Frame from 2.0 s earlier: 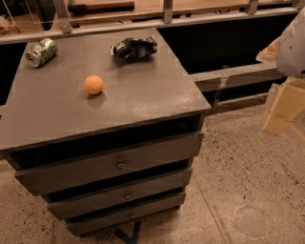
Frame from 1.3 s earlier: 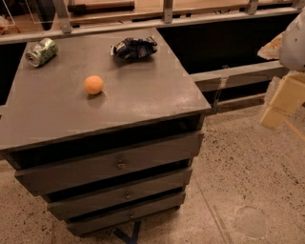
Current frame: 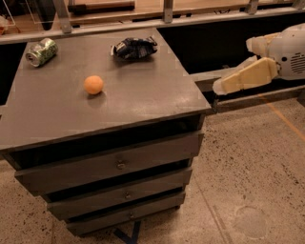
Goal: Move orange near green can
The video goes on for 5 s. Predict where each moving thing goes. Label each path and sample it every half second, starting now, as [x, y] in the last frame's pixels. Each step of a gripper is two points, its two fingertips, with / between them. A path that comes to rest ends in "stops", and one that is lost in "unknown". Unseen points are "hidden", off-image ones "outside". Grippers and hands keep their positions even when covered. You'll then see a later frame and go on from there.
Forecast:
robot gripper: [215, 89]/[247, 43] [210, 95]/[241, 48] [193, 107]/[223, 60] [168, 116]/[198, 69] [144, 114]/[174, 70] [125, 110]/[156, 68] [119, 109]/[151, 67] [111, 105]/[143, 64] [105, 101]/[136, 63] [99, 98]/[127, 61] [90, 95]/[115, 60]

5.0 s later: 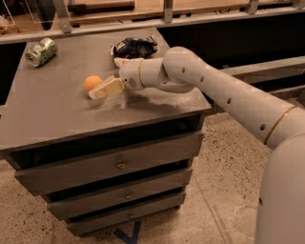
orange: [94, 85] [94, 85] [93, 85] [92, 82] [89, 77] [86, 69] [83, 58] [80, 51] [78, 49] [73, 49] [67, 49]
robot gripper: [90, 95]/[115, 60] [87, 98]/[109, 63] [84, 96]/[99, 70] [81, 91]/[90, 73] [78, 84]/[86, 68] [75, 76]/[83, 61] [72, 63]/[82, 50] [70, 56]/[79, 43] [67, 53]/[76, 41] [63, 53]/[72, 41] [56, 52]/[65, 41]

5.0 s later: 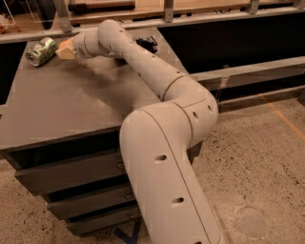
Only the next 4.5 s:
orange: [67, 49] [62, 51] [59, 53] stops
dark blue chip bag: [134, 49] [134, 49] [134, 49] [134, 49] [134, 49] [134, 49] [134, 49] [135, 48] [139, 45] [143, 41]
robot gripper: [56, 52]/[65, 41] [51, 55]/[60, 43] [48, 57]/[58, 46] [47, 59]/[57, 47] [48, 59]/[58, 46] [48, 62]/[63, 45] [45, 71]/[73, 41] [54, 68]/[83, 40] [74, 64]/[105, 39] [96, 66]/[126, 40]

